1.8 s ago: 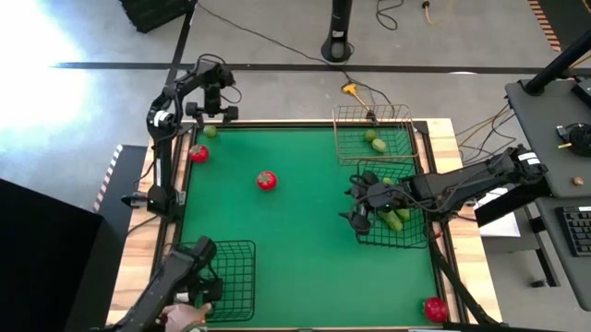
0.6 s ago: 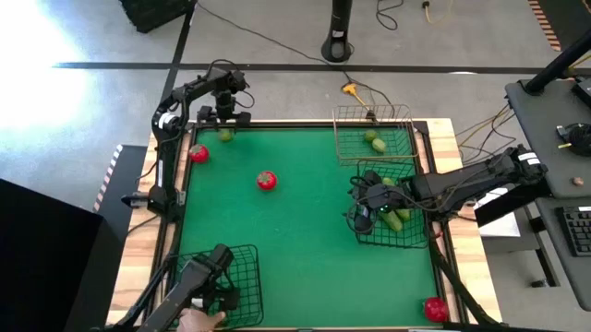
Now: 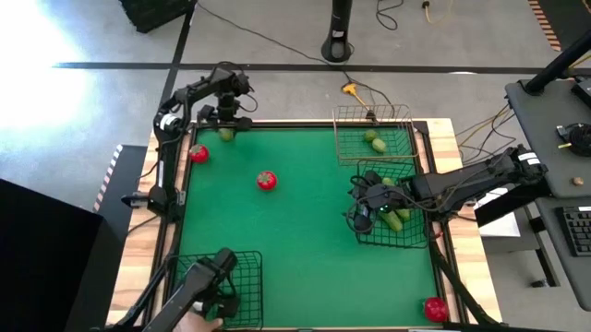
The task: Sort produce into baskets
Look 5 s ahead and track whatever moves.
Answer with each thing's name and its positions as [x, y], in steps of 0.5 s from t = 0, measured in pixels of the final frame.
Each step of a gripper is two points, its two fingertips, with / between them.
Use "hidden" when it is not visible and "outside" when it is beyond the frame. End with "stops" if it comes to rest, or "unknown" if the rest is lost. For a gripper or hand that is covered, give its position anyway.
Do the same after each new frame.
green lime: [226, 134] [227, 135] [227, 118] hidden hidden hidden hidden hidden hidden hidden hidden
robot's left gripper: [218, 133]/[234, 137] [220, 137]/[234, 140] [224, 120]/[233, 123] [293, 139]/[299, 148] [314, 199]/[318, 209] [311, 208]/[316, 222] [289, 206]/[295, 224] [279, 210]/[288, 224] stops
robot's right gripper: [342, 213]/[348, 194] [343, 213]/[348, 194] [344, 213]/[349, 194] [345, 228]/[348, 209] [357, 253]/[356, 234] [340, 246]/[342, 224] [329, 228]/[332, 205] [318, 219]/[321, 198] [316, 223]/[313, 203] [314, 221]/[312, 204] [322, 203]/[321, 194]

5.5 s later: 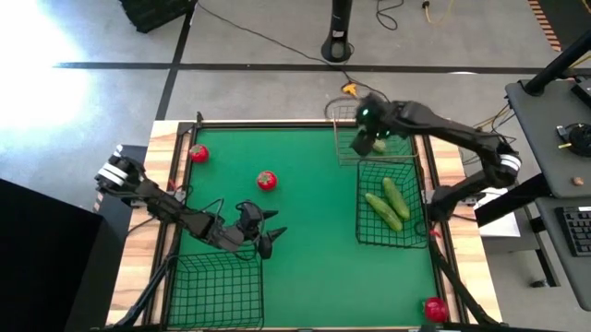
red tomato: [267, 181] [267, 181] [267, 181] [267, 181] [267, 181] [267, 181] hidden [273, 213] hidden hidden hidden
robot's left gripper: [279, 214]/[287, 228] [281, 211]/[288, 226] [282, 215]/[289, 230] [276, 183]/[286, 195] [262, 169]/[278, 178] [260, 174]/[278, 181] [264, 178]/[280, 186] [272, 209]/[282, 222] [249, 271]/[253, 294] [222, 284]/[232, 303] [216, 286]/[230, 300]
robot's right gripper: [360, 136]/[366, 129] [359, 144]/[367, 143] [355, 144]/[366, 142] [345, 142]/[355, 134] [343, 191]/[350, 175] [341, 206]/[346, 190] [341, 204]/[346, 188] [343, 204]/[349, 189] [344, 207]/[349, 193] [342, 206]/[347, 192] [341, 205]/[343, 189]

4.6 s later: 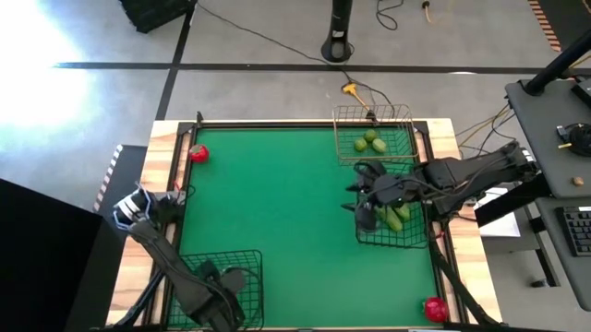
robot's left gripper: [219, 286]/[230, 304] [214, 286]/[229, 299] [193, 280]/[211, 292] [222, 245]/[237, 266] [219, 169]/[235, 187] [194, 158]/[214, 166] [196, 168]/[216, 164] [190, 158]/[207, 148] [187, 155]/[204, 144] [192, 161]/[208, 150] [195, 162]/[210, 151]
robot's right gripper: [341, 205]/[346, 191] [341, 205]/[343, 189] [341, 209]/[343, 191] [349, 217]/[353, 195] [365, 256]/[366, 233] [369, 259]/[372, 237] [370, 259]/[372, 236] [369, 259]/[371, 237] stops

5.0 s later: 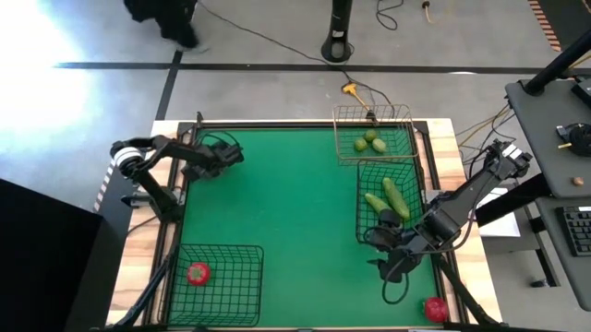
red tomato: hidden [212, 162] [235, 218] [224, 268] [225, 277] [228, 274] [224, 276] [223, 280] stops
robot's left gripper: [195, 162]/[210, 151] [207, 167]/[220, 162] [240, 213]/[246, 228] [225, 266]/[231, 282] [220, 276]/[230, 291] [217, 272]/[230, 286] [208, 257]/[221, 277] [254, 214]/[266, 236] [315, 191]/[321, 214] [321, 196]/[325, 219] [319, 201]/[322, 224]
robot's right gripper: [368, 262]/[368, 239] [365, 265]/[365, 242] [358, 267]/[357, 243] [351, 258]/[349, 233] [347, 249]/[343, 222] [347, 248]/[343, 222] [344, 247]/[340, 220] [353, 282]/[348, 255] [394, 330]/[405, 314] [428, 327]/[443, 312] [434, 330]/[449, 310]

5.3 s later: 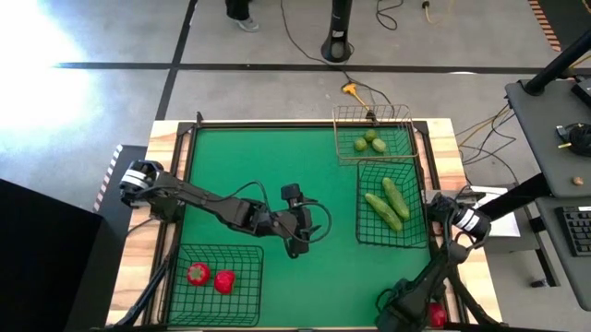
red tomato: [434, 314] [427, 316] [420, 318] hidden [296, 220] [281, 206] [283, 211] [295, 213] [287, 205] hidden hidden
robot's left gripper: [318, 202]/[321, 224] [316, 203]/[319, 225] [312, 212]/[314, 236] [278, 238]/[276, 264] [257, 217]/[262, 239] [250, 207]/[257, 228] [252, 193]/[261, 211] [272, 190]/[282, 207] [287, 194]/[295, 211] [286, 184]/[295, 199] [279, 195]/[288, 210]
robot's right gripper: [429, 327]/[442, 307] [433, 325]/[445, 305] [422, 330]/[430, 311] [353, 294]/[354, 273] [290, 221]/[293, 202] [278, 216]/[281, 198] [288, 218]/[291, 196] [309, 238]/[312, 212] [319, 256]/[322, 229] stops

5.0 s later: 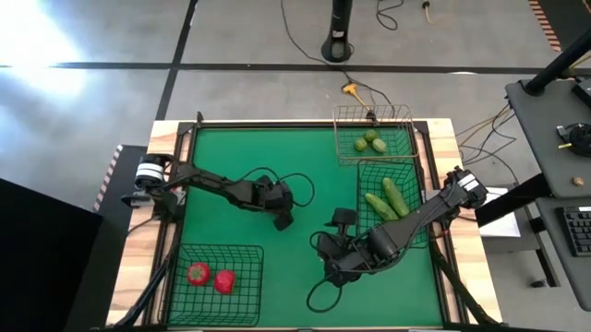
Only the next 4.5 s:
red tomato: hidden hidden hidden [289, 210] [259, 257] [236, 292] hidden hidden hidden [202, 297]
robot's left gripper: [279, 195]/[288, 210] [277, 198]/[287, 213] [272, 200]/[282, 215] [280, 200]/[289, 213] [272, 247]/[277, 267] [217, 291]/[230, 305] [195, 298]/[212, 307] [185, 298]/[205, 309] [220, 268]/[236, 285] [270, 217]/[278, 236]
robot's right gripper: [321, 253]/[325, 226] [321, 253]/[325, 226] [324, 249]/[327, 223] [326, 249]/[329, 223] [330, 248]/[330, 223] [330, 249]/[322, 227] [327, 242]/[320, 219] [328, 234]/[319, 213] [343, 229]/[335, 208] [348, 212]/[348, 211]

